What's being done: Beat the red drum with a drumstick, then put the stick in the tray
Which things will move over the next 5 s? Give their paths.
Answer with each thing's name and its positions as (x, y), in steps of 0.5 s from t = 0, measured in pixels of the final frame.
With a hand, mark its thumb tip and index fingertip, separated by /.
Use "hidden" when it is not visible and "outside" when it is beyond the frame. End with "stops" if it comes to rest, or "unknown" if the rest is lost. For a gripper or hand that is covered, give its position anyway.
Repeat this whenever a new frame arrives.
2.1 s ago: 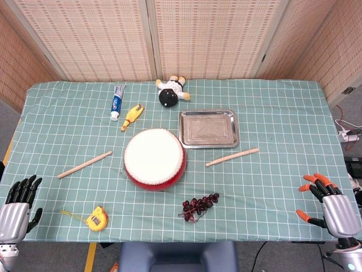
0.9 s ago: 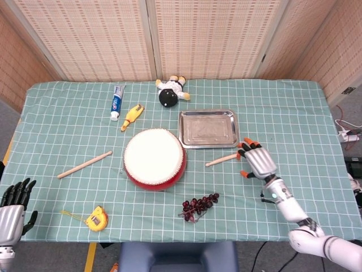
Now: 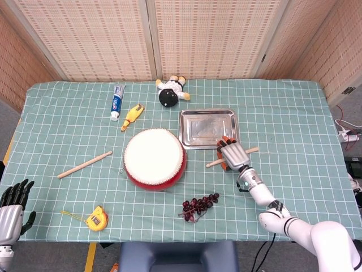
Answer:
wooden drumstick: (232, 157) (233, 158) (228, 157) (226, 158) (228, 160) (231, 164) (234, 167) (228, 165) (222, 165) (219, 165) (220, 160)
left robot hand: (34, 212)/(34, 181) (33, 212)/(33, 182) (32, 213)/(32, 182) (32, 213)/(31, 183) (31, 214)/(31, 184) stops
right robot hand: (221, 163)/(219, 157) (222, 163)/(220, 158) (222, 160)/(223, 153) (227, 157)/(226, 147) (232, 156)/(225, 148) (229, 163)/(223, 152) (222, 173)/(217, 160) (210, 183)/(207, 174) (204, 186)/(208, 182) (202, 186)/(216, 183) (206, 179)/(222, 175)

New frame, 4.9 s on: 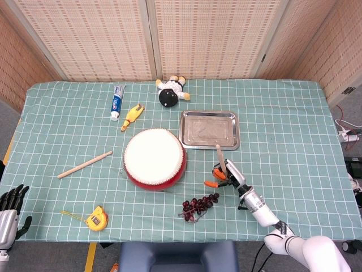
wooden drumstick: (222, 163) (210, 151) (196, 141) (190, 143) (190, 145) (191, 141) (191, 142) (193, 144) (192, 137) (194, 143) (193, 141)
right robot hand: (204, 183)/(223, 178) (212, 164)/(221, 162) (202, 149)/(207, 148) (195, 150)/(200, 149) (196, 151)/(200, 149) (196, 148)/(201, 147) (197, 148)/(201, 147) (200, 150)/(204, 149) (196, 145)/(202, 144) stops

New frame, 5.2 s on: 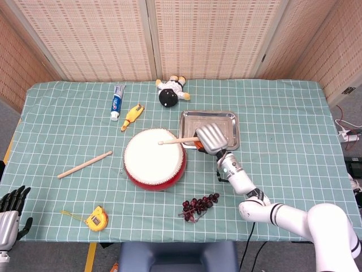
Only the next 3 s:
wooden drumstick: (193, 139) (195, 141) (211, 132) (214, 135) stops
left robot hand: (31, 217)/(31, 188) (30, 217)/(29, 188) (31, 217)/(31, 187) (30, 217)/(30, 187) (32, 215)/(32, 185) (36, 211)/(36, 181) (39, 207)/(39, 177)
right robot hand: (196, 147)/(202, 145) (201, 147)/(205, 146) (216, 141)/(221, 139) (218, 140)/(221, 133) (222, 144)/(223, 131) (235, 150)/(234, 133) (285, 201)/(287, 172)

